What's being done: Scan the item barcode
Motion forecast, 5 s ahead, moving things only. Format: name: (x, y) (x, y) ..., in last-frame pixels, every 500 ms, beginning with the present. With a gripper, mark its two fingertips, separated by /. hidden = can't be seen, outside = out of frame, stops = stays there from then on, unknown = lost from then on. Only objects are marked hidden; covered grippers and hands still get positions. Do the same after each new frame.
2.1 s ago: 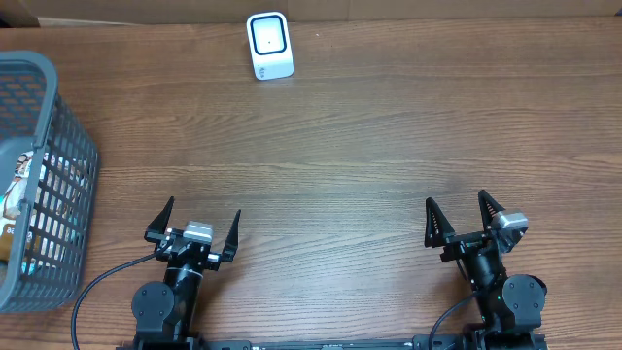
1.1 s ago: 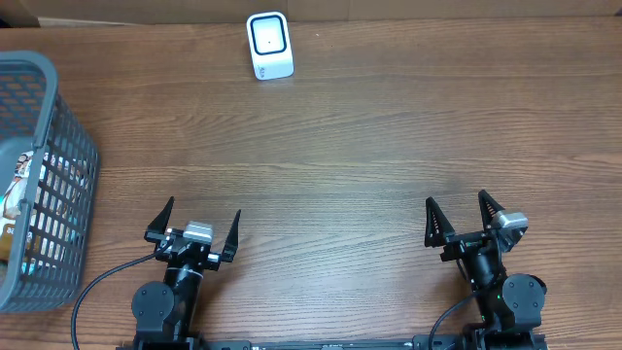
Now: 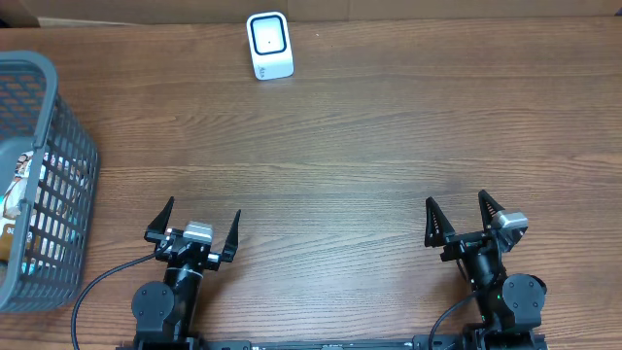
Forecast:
robot's left gripper: (177, 199)/(230, 211) (177, 199)/(230, 211) (177, 199)/(230, 212) (177, 199)/(230, 212) (175, 201)/(229, 213) (170, 189)/(226, 201) (177, 173)/(232, 188) (199, 159)/(248, 176) (200, 155)/(248, 168) (203, 164)/(250, 175) (205, 164)/(247, 168)

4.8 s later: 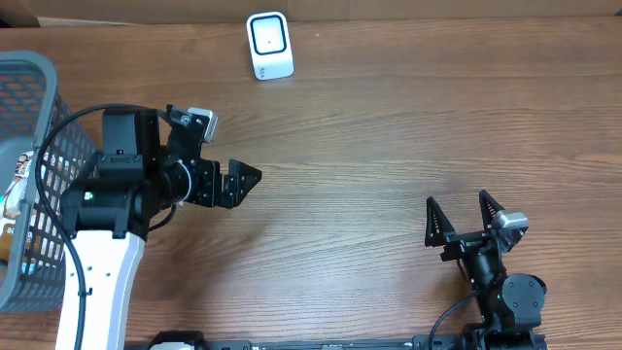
robot's left gripper: (205, 164)/(252, 174) (189, 151)/(233, 150) (170, 131)/(221, 130) (162, 134)/(215, 131) (152, 123)/(207, 119) (122, 126)/(188, 120) (43, 138)/(109, 112) outside/(6, 129) outside outside outside/(20, 201)

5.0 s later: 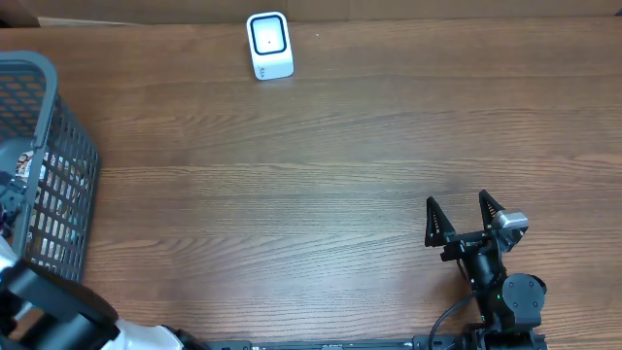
beige and brown snack pouch: (14, 206) (16, 204) (16, 202) (16, 198) (16, 197) (13, 185) (5, 147) (39, 91) (158, 90) (261, 129) (306, 163)
robot's left gripper: outside/(20, 201) (14, 251)/(49, 210) (15, 251)/(50, 211) (16, 247)/(47, 212) (33, 234)/(39, 226) (26, 223)/(26, 223) outside outside (150, 118)/(150, 118) (237, 158)/(238, 158) (279, 173)/(279, 173)

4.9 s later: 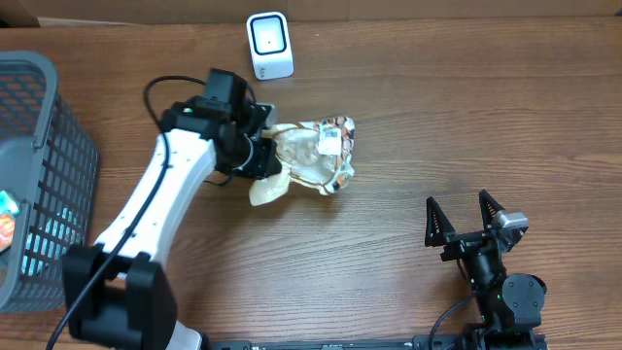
beige and brown snack pouch: (303, 157) (319, 184) (312, 190) stops
robot's left gripper: (272, 169)/(273, 169) (283, 181)/(294, 183) (278, 171)/(298, 175) (190, 83)/(219, 82) outside outside outside outside/(10, 184) (23, 248)/(44, 210) (21, 256)/(41, 211) (24, 252)/(40, 206)

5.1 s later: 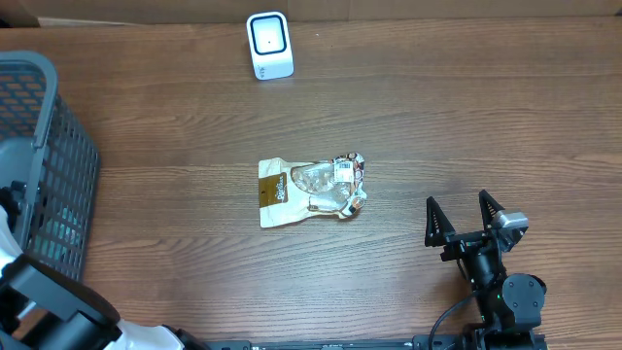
teal packet: (46, 241) (46, 241) (46, 239) (45, 237) (45, 236) (17, 197) (28, 105) (87, 98) (172, 134) (241, 168) (251, 197)
robot's left gripper: (27, 252)/(44, 206) (1, 244)/(15, 193) (32, 266)/(42, 219) (41, 267)/(50, 229) (43, 246)/(43, 245) (12, 209)/(13, 208) outside (157, 59)/(158, 59) (235, 118)/(236, 118) (242, 172)/(243, 172) (245, 191)/(250, 192)

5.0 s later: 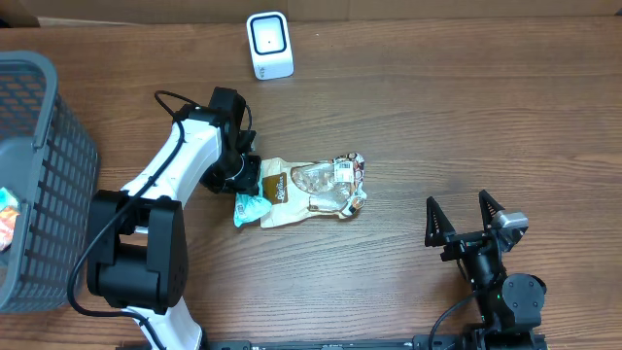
teal packet: (251, 197) (252, 199) (254, 201) (255, 196) (254, 208) stops
robot's left gripper: (245, 191)/(250, 192) (237, 195)/(248, 195) (242, 171)/(242, 171) (247, 185)/(247, 185) (240, 190)/(240, 190) (248, 189)/(248, 189) (247, 202)/(247, 202) (252, 206)/(252, 206) (245, 195)/(245, 195) (216, 115)/(218, 115) (20, 127)/(43, 107)

